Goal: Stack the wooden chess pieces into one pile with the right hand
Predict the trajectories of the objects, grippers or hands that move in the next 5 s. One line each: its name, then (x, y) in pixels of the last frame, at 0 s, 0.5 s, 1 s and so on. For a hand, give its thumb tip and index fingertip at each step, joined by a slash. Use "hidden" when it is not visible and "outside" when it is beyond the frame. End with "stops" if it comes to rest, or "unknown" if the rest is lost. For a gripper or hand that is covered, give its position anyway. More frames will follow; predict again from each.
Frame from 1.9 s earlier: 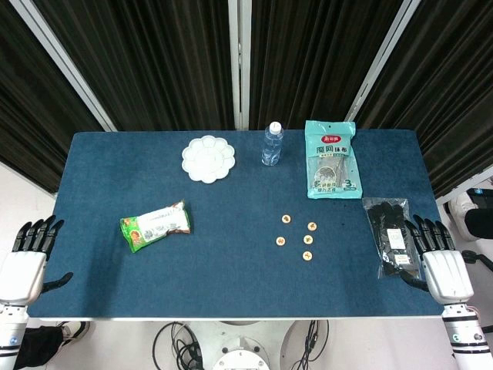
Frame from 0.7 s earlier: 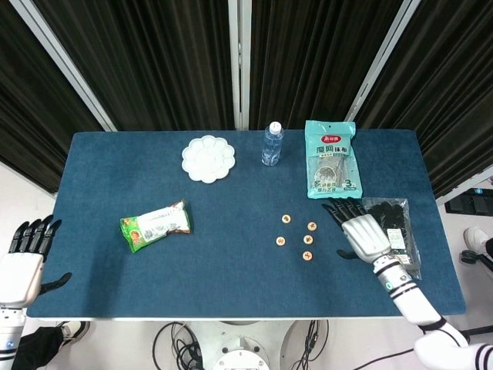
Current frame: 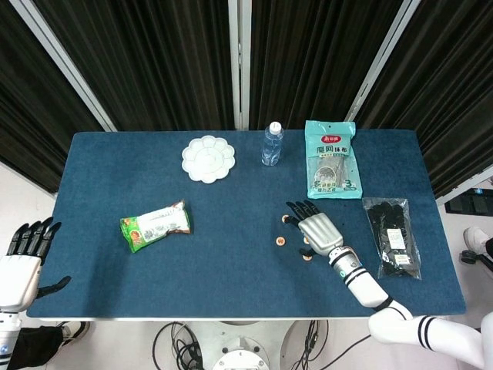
round wooden chess piece: (280, 241) (280, 241) (280, 241) (284, 240) (301, 246) (308, 252) stops
right robot hand: (300, 250)/(285, 220) (288, 248)/(278, 229) (285, 246)/(278, 235) (289, 244)/(282, 233) (306, 251)/(298, 240) (312, 257)/(305, 246) (313, 259)/(306, 249) (313, 260)/(305, 249) (318, 252)/(306, 233) (315, 246)/(302, 225) (313, 246)/(304, 230)

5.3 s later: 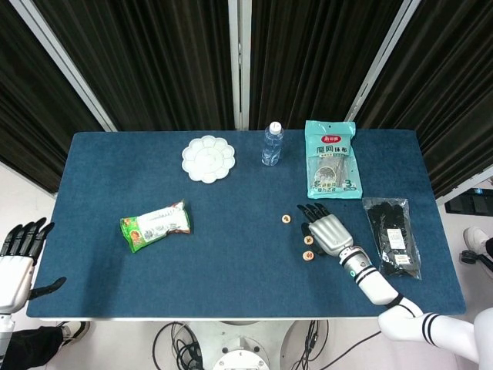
round wooden chess piece: (309, 240) (311, 235) (315, 251) (312, 253) stops
right robot hand: (312, 246)/(306, 235) (314, 240)/(308, 230) (319, 256)/(311, 245) (315, 258)/(308, 248) (314, 259)/(306, 249) (314, 259)/(306, 249) (313, 251)/(304, 238) (304, 232)/(295, 217) (295, 225)/(287, 210) (290, 224)/(283, 211) (289, 224)/(284, 214)

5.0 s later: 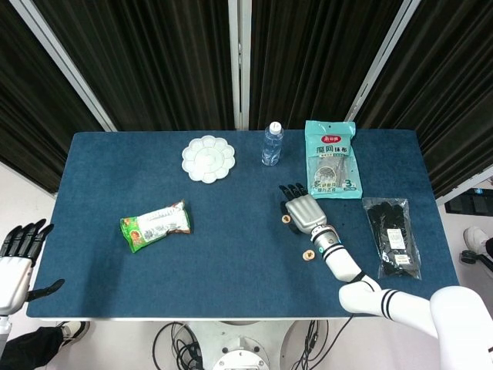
round wooden chess piece: (286, 219) (287, 220) (296, 226) (311, 241) (314, 252) stops
right robot hand: (289, 224)/(284, 214) (290, 225)/(286, 215) (299, 230)/(294, 220) (314, 246)/(307, 236) (318, 257)/(310, 247) (315, 259)/(308, 249) (315, 258)/(307, 248) (320, 251)/(309, 235) (323, 243)/(310, 222) (320, 236)/(310, 217) (317, 234)/(311, 221)

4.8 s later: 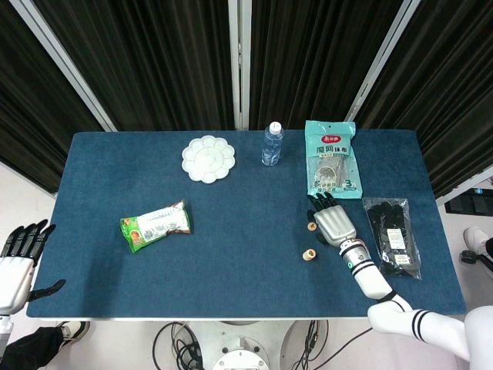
round wooden chess piece: (312, 226) (313, 228) (314, 226) (323, 237) (315, 250) (313, 252) stops
right robot hand: (317, 234)/(310, 220) (316, 234)/(311, 222) (317, 231)/(313, 220) (326, 243)/(320, 232) (319, 255)/(312, 244) (317, 257)/(310, 246) (317, 258)/(310, 248) (316, 257)/(309, 247) (316, 258)/(306, 243) (317, 258)/(307, 245) (317, 259)/(308, 246)

